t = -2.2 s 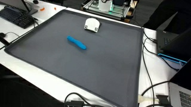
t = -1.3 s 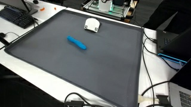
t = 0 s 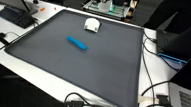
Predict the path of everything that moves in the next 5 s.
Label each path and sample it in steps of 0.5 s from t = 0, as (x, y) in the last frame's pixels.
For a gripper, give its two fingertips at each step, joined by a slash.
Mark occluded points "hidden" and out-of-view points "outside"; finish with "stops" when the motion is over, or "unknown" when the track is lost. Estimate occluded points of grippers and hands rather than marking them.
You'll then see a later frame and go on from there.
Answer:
gripper: outside/(99, 3) (97, 4)/(97, 8) (96, 12)/(95, 17) (96, 17)/(94, 22) (94, 19)/(92, 24) (93, 20)/(91, 26) (93, 22)/(90, 27) (92, 24)/(88, 29) (91, 27)/(88, 31) (90, 29)/(90, 30) (90, 29)/(89, 29)

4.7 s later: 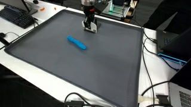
white dough scraper: (90, 26) (89, 25) (89, 23) (90, 21) (90, 21) (90, 24) (90, 26) (86, 34) (81, 40) (78, 45) (77, 47)
gripper: (90, 29)/(90, 30) (90, 28)/(89, 29) (89, 23)/(89, 24) (89, 22)/(90, 23) (91, 25)/(92, 26) (91, 27)/(92, 28) (91, 27)/(92, 28) (89, 35)/(90, 36) (82, 41)/(83, 42) (80, 46)/(81, 46) (79, 48)/(80, 48)

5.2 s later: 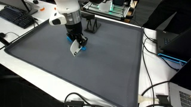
white dough scraper: (76, 48) (76, 48) (77, 47) (78, 45) (81, 44) (84, 41) (86, 41) (86, 40) (80, 37) (77, 36) (77, 39)
gripper: (79, 48)/(80, 48) (79, 48)/(80, 48) (80, 47)/(81, 47) (81, 46)/(82, 47) (83, 45)/(84, 46) (87, 42)/(88, 43) (89, 42)/(90, 42) (88, 41)/(89, 41) (81, 38)/(82, 38) (78, 38)/(79, 38) (79, 40)/(80, 41)

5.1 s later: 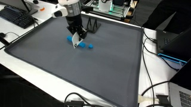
white dough scraper: (78, 39) (77, 41) (77, 43) (77, 43) (77, 43) (77, 43) (78, 43) (79, 43) (78, 40) (73, 37) (72, 37)
gripper: (79, 41)/(80, 41) (79, 42)/(80, 43) (79, 44)/(80, 44) (79, 44)/(80, 44) (79, 44)/(81, 44) (80, 44)/(81, 45) (81, 44)/(82, 45) (82, 44)/(83, 45) (80, 42)/(81, 43) (75, 38)/(76, 39) (73, 38)/(74, 38)

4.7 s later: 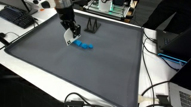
white dough scraper: (72, 36) (72, 37) (73, 38) (73, 40) (74, 40) (75, 40) (76, 40) (76, 39) (76, 38) (73, 35) (71, 34)
gripper: (74, 38)/(75, 38) (74, 38)/(75, 39) (75, 40)/(76, 40) (76, 41)/(77, 41) (77, 41)/(78, 41) (78, 41)/(79, 42) (79, 41)/(80, 41) (80, 40)/(81, 40) (79, 39)/(80, 40) (74, 36)/(75, 37) (72, 36)/(73, 36)

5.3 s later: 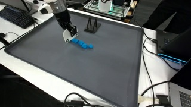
white dough scraper: (70, 34) (70, 36) (71, 37) (71, 37) (72, 37) (74, 36) (75, 34) (74, 30) (74, 25) (80, 23) (85, 24)
gripper: (72, 37)/(73, 37) (72, 38)/(73, 38) (72, 39)/(73, 39) (72, 39)/(73, 40) (73, 39)/(74, 39) (75, 38)/(76, 38) (76, 37)/(77, 37) (74, 32)/(75, 32) (76, 29)/(77, 29) (82, 27)/(82, 27) (86, 28)/(86, 29)

